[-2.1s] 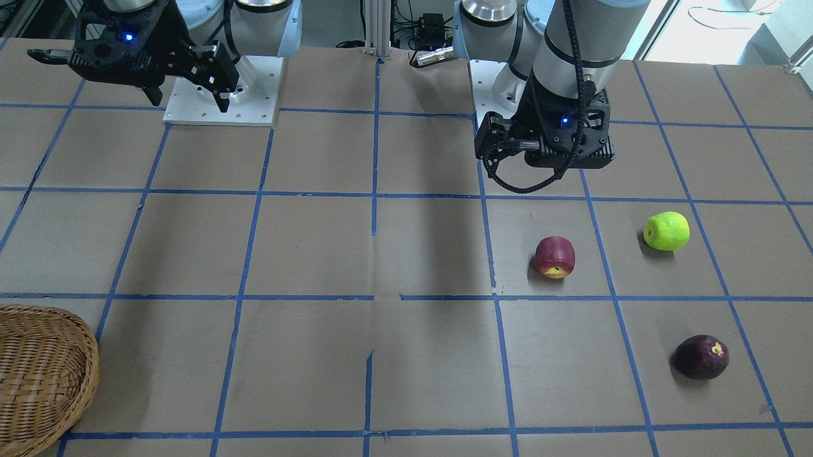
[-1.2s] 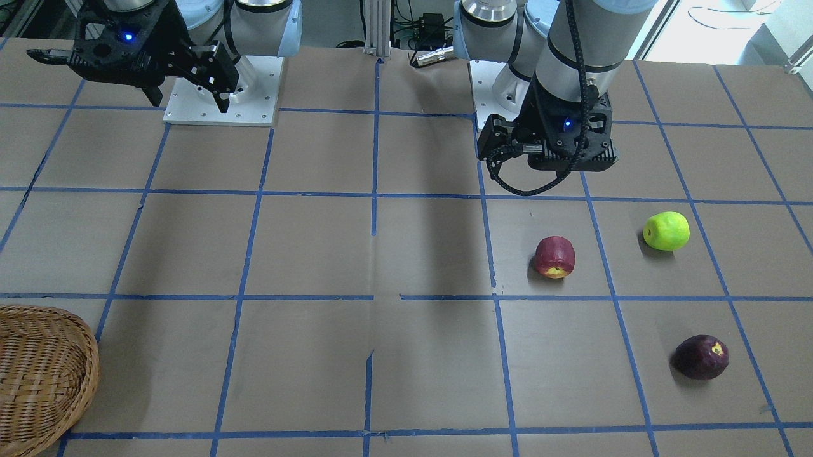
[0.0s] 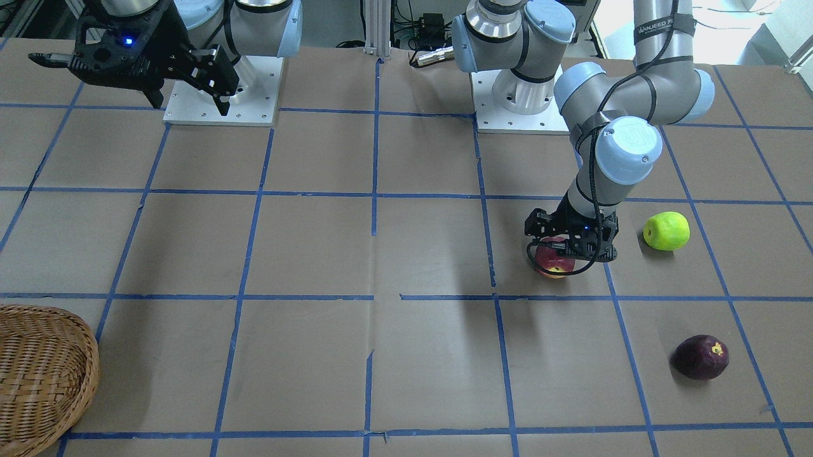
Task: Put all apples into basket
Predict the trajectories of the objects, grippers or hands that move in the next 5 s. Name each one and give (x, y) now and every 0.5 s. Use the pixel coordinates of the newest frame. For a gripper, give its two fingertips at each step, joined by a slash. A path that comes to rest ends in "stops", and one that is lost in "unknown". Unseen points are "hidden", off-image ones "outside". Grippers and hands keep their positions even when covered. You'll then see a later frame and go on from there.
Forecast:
red apple: (554, 258) (554, 258) (531, 259) (464, 263) (398, 266) (379, 272) stops
robot's left gripper: (582, 244)/(537, 239) (573, 254)/(530, 249) (567, 258)/(532, 254) (500, 260)/(466, 262) (401, 258)/(367, 266) (389, 263)/(347, 273) (439, 260)/(394, 272) (549, 229)/(498, 232) (647, 212)/(596, 212) (688, 219)/(643, 218) (700, 224)/(655, 220)
robot's right gripper: (224, 112)/(163, 106) (224, 115)/(164, 109) (225, 119)/(165, 112) (224, 125)/(164, 118) (223, 134)/(162, 127) (222, 138)/(162, 131) (234, 171)/(176, 165) (300, 196)/(243, 198) (371, 211)/(319, 219) (413, 240)/(367, 249) (405, 253)/(361, 260)

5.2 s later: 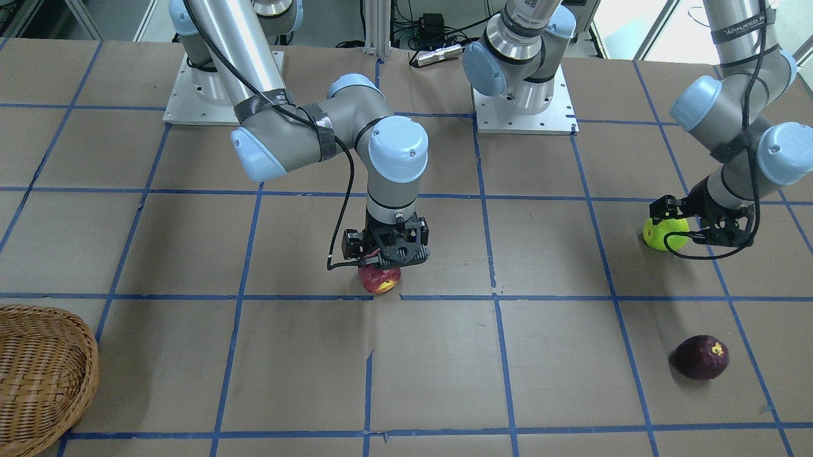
red apple: (379, 272) (379, 272) (379, 272) (297, 292) (178, 313) (57, 330) hidden hidden hidden hidden hidden
green apple: (666, 231) (667, 232) (669, 232) (648, 233) (597, 241) (534, 252) (464, 262) (395, 272) (366, 277) stops
robot's left gripper: (699, 221)/(655, 218) (687, 225)/(646, 222) (681, 227)/(649, 224) (667, 227)/(634, 220) (595, 242)/(560, 238) (474, 250)/(441, 251) (401, 259)/(369, 260) (394, 259)/(353, 261) (419, 261)/(375, 266) (557, 272)/(508, 283) (694, 301)/(645, 313)
robot's right gripper: (404, 256)/(360, 263) (406, 269)/(364, 276) (399, 274)/(362, 280) (339, 286)/(296, 286) (158, 329)/(110, 321) (20, 334)/outside outside outside outside outside outside

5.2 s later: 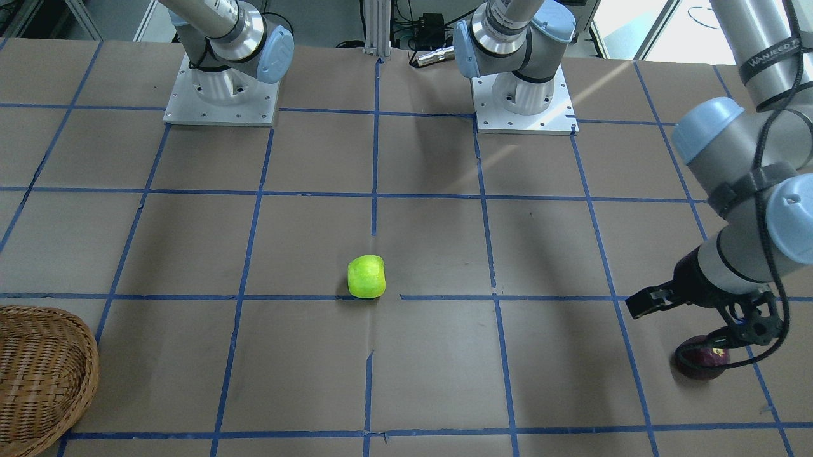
green apple: (366, 277) (366, 277) (366, 277) (366, 277) (366, 277) (366, 277) (272, 285) (151, 296) (34, 306) hidden hidden
dark purple apple: (700, 357) (700, 357) (700, 357) (694, 355) (672, 346) (650, 338) (567, 323) (467, 305) (370, 288) stops
robot's left gripper: (725, 318)/(674, 325) (745, 341)/(695, 336) (741, 355)/(694, 348) (733, 360)/(689, 354) (720, 354)/(682, 347) (683, 341)/(643, 334) (589, 309)/(551, 310) (476, 296)/(439, 305) (396, 283)/(359, 293) (388, 273)/(351, 282) (394, 253)/(346, 262)
robot's right gripper: outside (190, 287)/(125, 287) (342, 271)/(288, 276) (380, 271)/(332, 279) (386, 273)/(341, 282) (389, 275)/(346, 283) (376, 276)/(340, 282) (230, 292)/(189, 287) (53, 316)/(3, 310) (1, 349)/outside outside

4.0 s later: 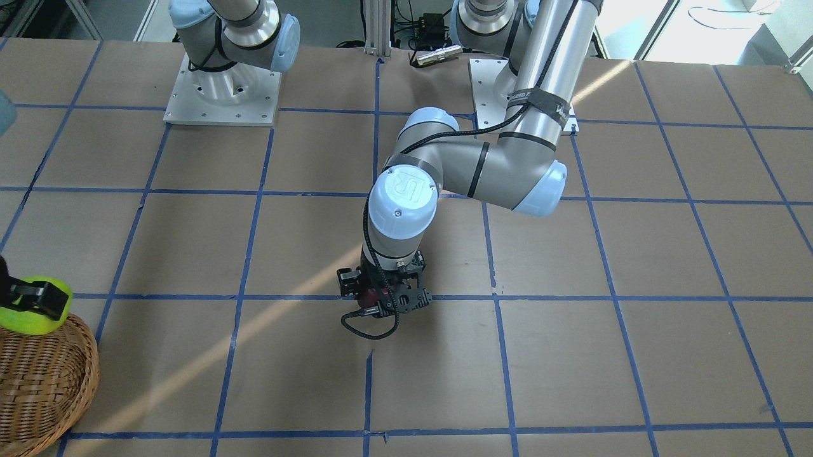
dark purple apple: (370, 288) (369, 285) (369, 282) (368, 279) (368, 279) (368, 279) (368, 279) (368, 279) (368, 282) (368, 285) (290, 298)
robot's left gripper: (397, 284)/(360, 293) (388, 274)/(351, 282) (394, 254)/(346, 263) (452, 178)/(399, 187) (519, 143)/(464, 144) (542, 140)/(484, 135) (549, 145)/(490, 139) (553, 146)/(494, 142) (556, 148)/(497, 145) stops
robot's right gripper: (57, 315)/(7, 309) (1, 349)/outside outside outside (45, 302)/outside (233, 279)/(172, 276) (350, 279)/(298, 275) (392, 284)/(345, 279) (392, 284)/(347, 279) (389, 292)/(353, 290) (370, 303)/(332, 299)

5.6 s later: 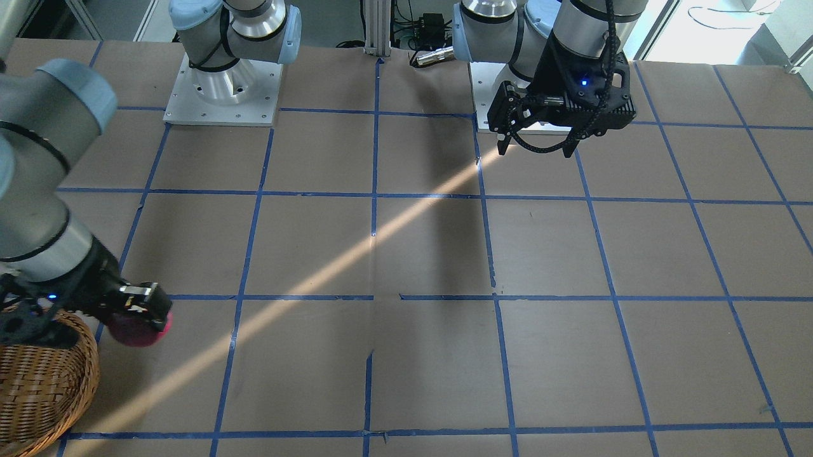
dark purple apple: (137, 321) (37, 328) hidden hidden hidden hidden hidden hidden hidden hidden hidden
robot's right gripper: (170, 325)/(124, 320) (21, 336)/outside outside outside outside outside outside outside outside outside (77, 214)/(14, 211)

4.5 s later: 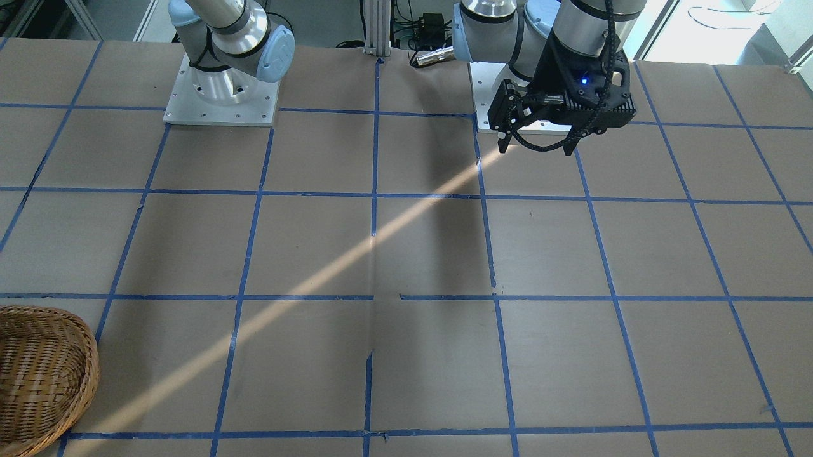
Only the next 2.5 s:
robot's right gripper: outside (87, 210)/(24, 206) (190, 160)/(129, 153) (213, 139)/(152, 132) stops

